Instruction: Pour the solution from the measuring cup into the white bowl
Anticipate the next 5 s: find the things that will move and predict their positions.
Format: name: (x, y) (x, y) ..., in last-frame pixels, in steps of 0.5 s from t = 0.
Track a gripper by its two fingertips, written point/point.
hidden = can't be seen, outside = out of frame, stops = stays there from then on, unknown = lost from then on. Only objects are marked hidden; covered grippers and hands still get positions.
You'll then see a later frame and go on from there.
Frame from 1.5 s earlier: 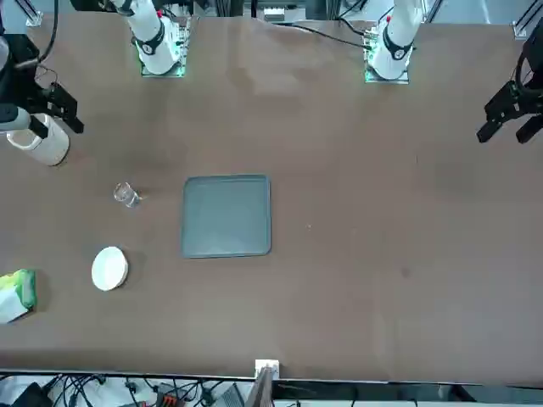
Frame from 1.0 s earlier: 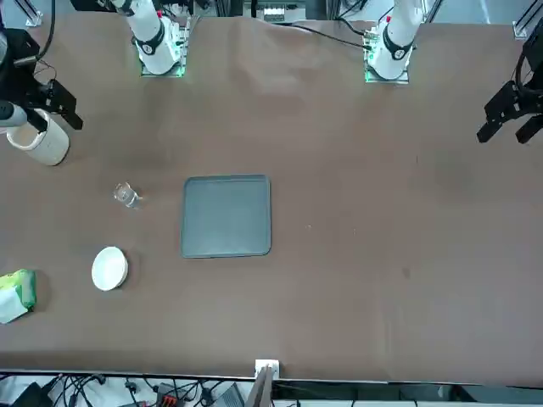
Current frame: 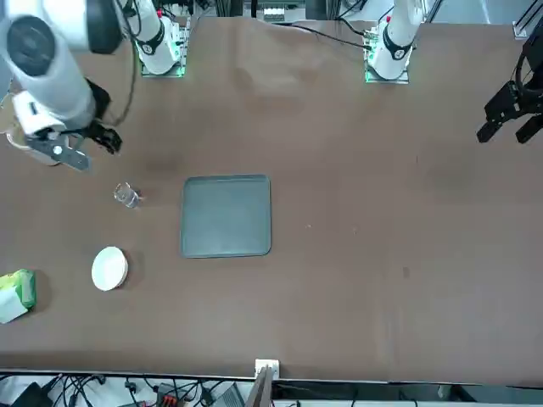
left gripper: (115, 151)/(90, 144) (127, 168)/(108, 155) (139, 186)/(127, 167) (142, 207)/(137, 181) (137, 219)/(136, 192) (137, 219)/(137, 191) (132, 220)/(137, 190) (131, 219)/(137, 189) (130, 218)/(137, 189) (129, 215)/(137, 188) (128, 213)/(136, 188)

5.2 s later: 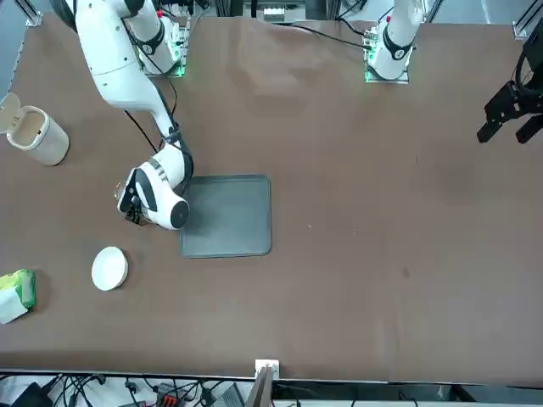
left gripper: (127, 209)/(135, 188) (126, 206)/(133, 187) (125, 205)/(132, 187) (126, 206)/(132, 187) (127, 207)/(132, 188) (131, 212)/(133, 192) (130, 225)/(129, 204) (125, 239)/(123, 219) (121, 252)/(117, 232) (119, 263)/(114, 242) (118, 270)/(112, 250)

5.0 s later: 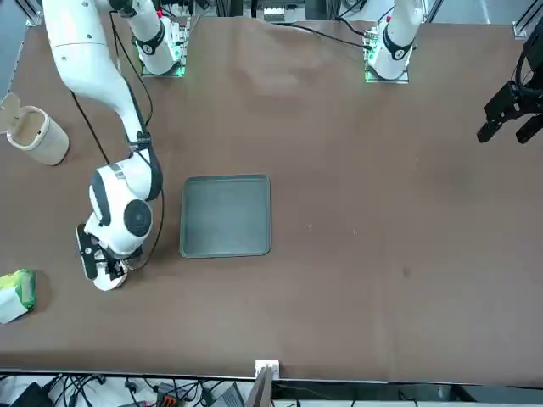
clear measuring cup: hidden hidden hidden hidden (121, 250) (118, 247) (114, 248) (105, 250) (96, 255) (94, 257) (91, 260)
left gripper: (118, 270)/(112, 250) (119, 271)/(113, 250) (120, 270)/(115, 248) (122, 267)/(116, 245) (123, 263)/(117, 241) (122, 260)/(115, 237) (118, 261)/(112, 238) (108, 265)/(106, 240) (98, 270)/(98, 244) (94, 272)/(96, 246) (91, 275)/(95, 248)

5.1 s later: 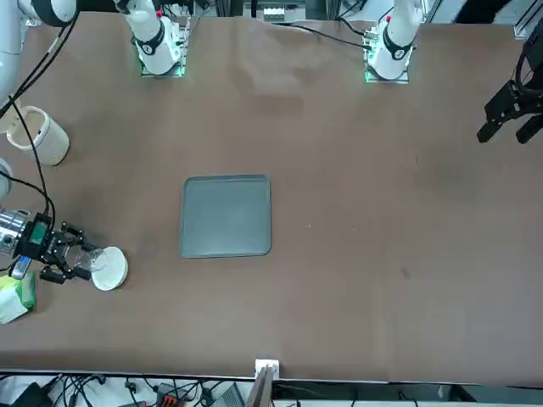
clear measuring cup: (91, 260) (91, 247) (93, 224) (93, 208) hidden (102, 179) (108, 177) (115, 179) (122, 179) stops
left gripper: (90, 276)/(95, 248) (94, 263)/(93, 236) (96, 239)/(92, 213) (96, 211)/(93, 187) (97, 194)/(97, 173) (104, 192)/(108, 172) (108, 190)/(115, 171) (114, 192)/(121, 172) (120, 192)/(129, 172) (125, 198)/(132, 170) (135, 202)/(136, 174)

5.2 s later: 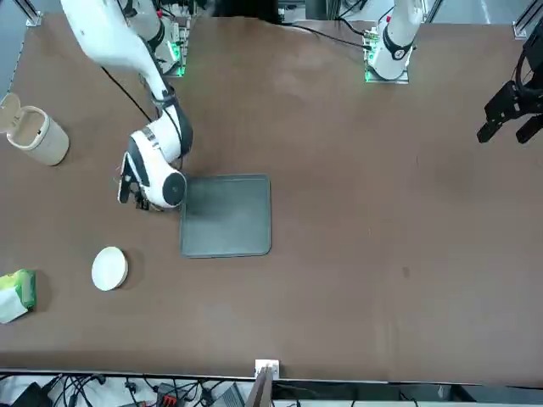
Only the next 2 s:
left gripper: (140, 204)/(138, 176) (134, 194)/(121, 168) (116, 179)/(88, 165) (95, 153)/(65, 148) (92, 132)/(58, 135)

